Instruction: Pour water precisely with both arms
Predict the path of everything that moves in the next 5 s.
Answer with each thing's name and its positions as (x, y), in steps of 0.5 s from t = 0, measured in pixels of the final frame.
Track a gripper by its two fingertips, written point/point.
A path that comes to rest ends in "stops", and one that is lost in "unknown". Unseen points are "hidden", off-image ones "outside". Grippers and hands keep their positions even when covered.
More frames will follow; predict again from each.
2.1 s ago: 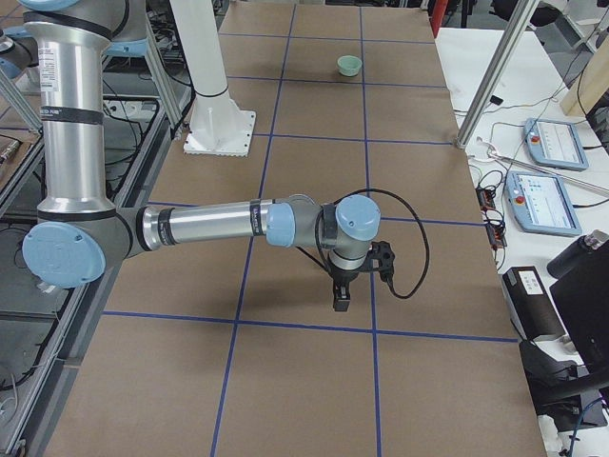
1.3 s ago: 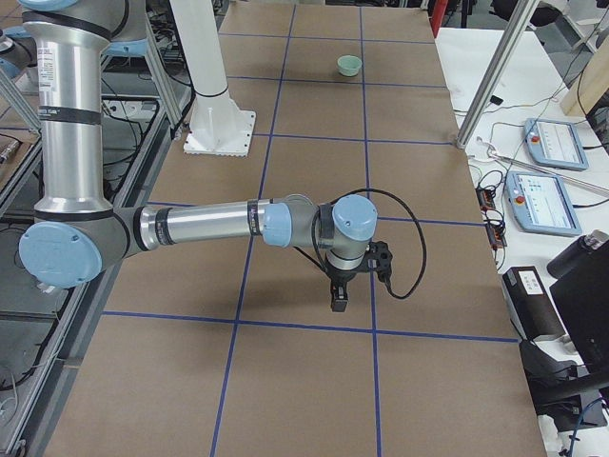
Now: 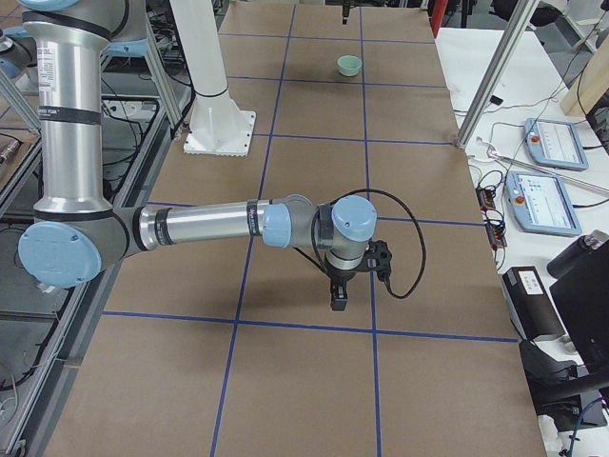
light green bowl: (349, 66) (349, 66) (349, 66) (350, 66) (350, 67) (348, 73) (343, 93) (338, 114) (335, 126) (334, 131) (334, 132)
robot's left gripper: (342, 16)/(342, 24) (344, 41)/(344, 48) (344, 53)/(345, 61) (345, 57)/(345, 63) (348, 61)/(348, 61) (345, 68)/(345, 68) (331, 96)/(332, 97) (332, 113)/(332, 113) (328, 120)/(328, 120) stops

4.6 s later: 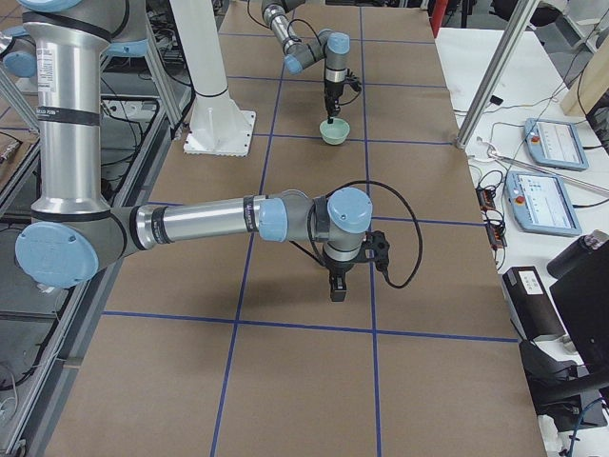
robot's left gripper: (329, 124)/(329, 125) (329, 125)/(329, 125) (328, 123)/(331, 127) (330, 113)/(335, 120) (327, 92)/(332, 98) (325, 74)/(324, 82) (324, 69)/(323, 77) (326, 65)/(325, 73) stops
robot's right gripper: (332, 263)/(335, 295) (332, 263)/(335, 295) (332, 262)/(335, 294) (333, 250)/(337, 282) (329, 232)/(342, 259) (318, 237)/(335, 260) (318, 245)/(335, 266) (322, 245)/(337, 266) (327, 242)/(342, 264) stops

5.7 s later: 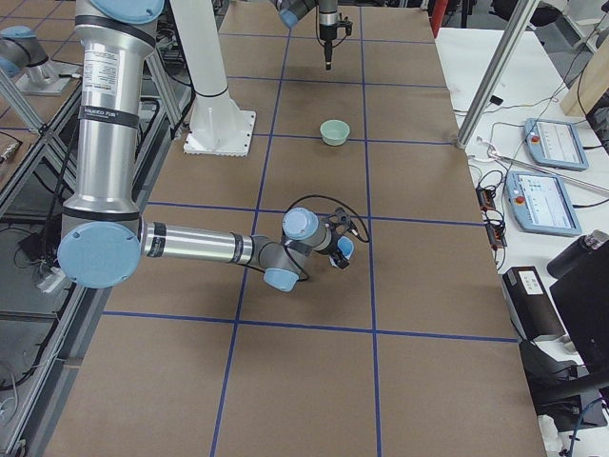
light blue cup: (342, 251) (342, 251) (344, 246) (352, 231) (359, 215) (356, 187) (350, 156) (346, 135) (343, 134) stops
robot's right gripper: (331, 241)/(345, 261) (332, 243)/(345, 262) (332, 244)/(345, 262) (337, 242)/(348, 258) (350, 215)/(361, 230) (356, 171)/(366, 185) (342, 137)/(351, 149) (340, 133)/(349, 144) (336, 135)/(346, 141) (333, 135)/(344, 138) (331, 131)/(345, 132)

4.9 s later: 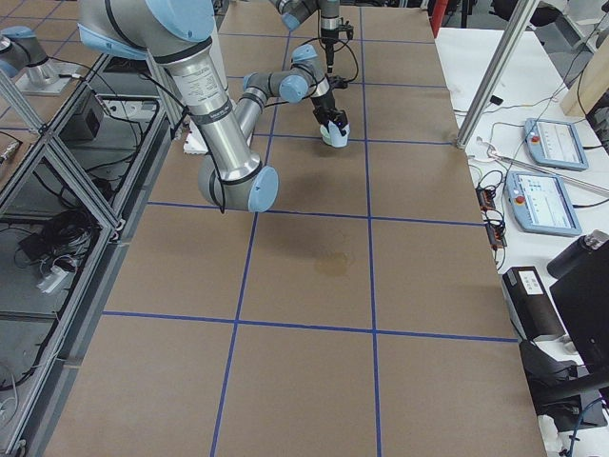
light blue cup: (339, 133) (339, 130) (339, 126) (341, 122) (343, 118) (345, 115) (345, 113) (344, 112) (341, 115) (341, 126) (344, 149)
robot's right gripper: (331, 133)/(344, 134) (332, 130)/(346, 129) (334, 127)/(349, 125) (333, 125)/(349, 122) (334, 120)/(350, 117) (336, 119)/(353, 115) (337, 117)/(354, 113) (336, 116)/(353, 112) (333, 118)/(349, 113) (334, 125)/(348, 125) (337, 146)/(348, 151)

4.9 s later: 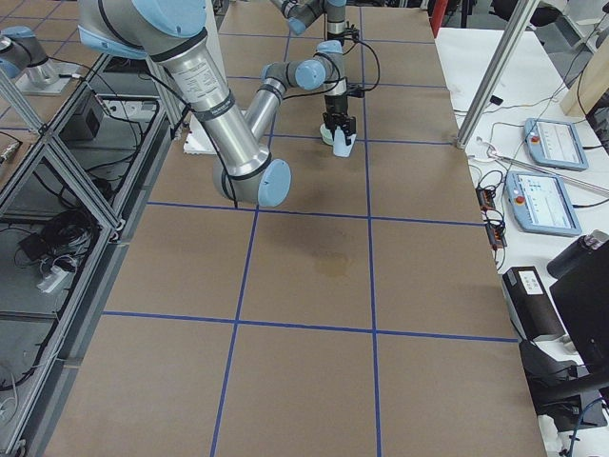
light blue cup: (344, 142) (346, 169) (348, 195) (348, 221) (344, 241) (341, 251) (336, 254) (332, 256) (329, 257) stops
robot's right gripper: (336, 141)/(348, 145) (340, 158)/(351, 165) (344, 183)/(354, 193) (342, 217)/(349, 231) (339, 237)/(342, 255) (336, 245)/(338, 264) (332, 246)/(333, 264) (327, 250)/(328, 267) (325, 250)/(327, 268) (323, 246)/(325, 270) (321, 244)/(323, 268)

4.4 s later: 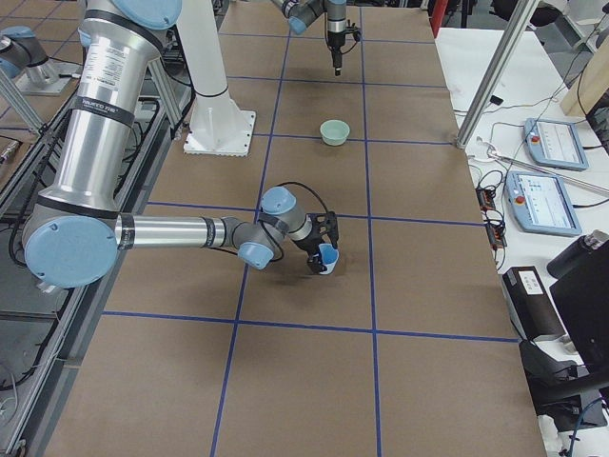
light green bowl: (334, 132) (334, 132) (334, 132) (334, 132) (334, 132) (334, 132) (334, 129) (333, 109) (333, 89) (331, 70) (329, 56)
robot's left gripper: (334, 69)/(336, 77) (333, 68)/(336, 77) (333, 68)/(336, 77) (336, 75)/(339, 83) (338, 100)/(342, 108) (331, 117)/(333, 126) (328, 122)/(329, 129) (330, 124)/(330, 124) (335, 92)/(335, 92) (331, 61)/(331, 61) (330, 48)/(330, 49)
robot's right gripper: (323, 246)/(325, 270) (321, 245)/(323, 269) (316, 240)/(318, 265) (318, 240)/(320, 265) (331, 242)/(334, 268) (332, 245)/(337, 271) stops

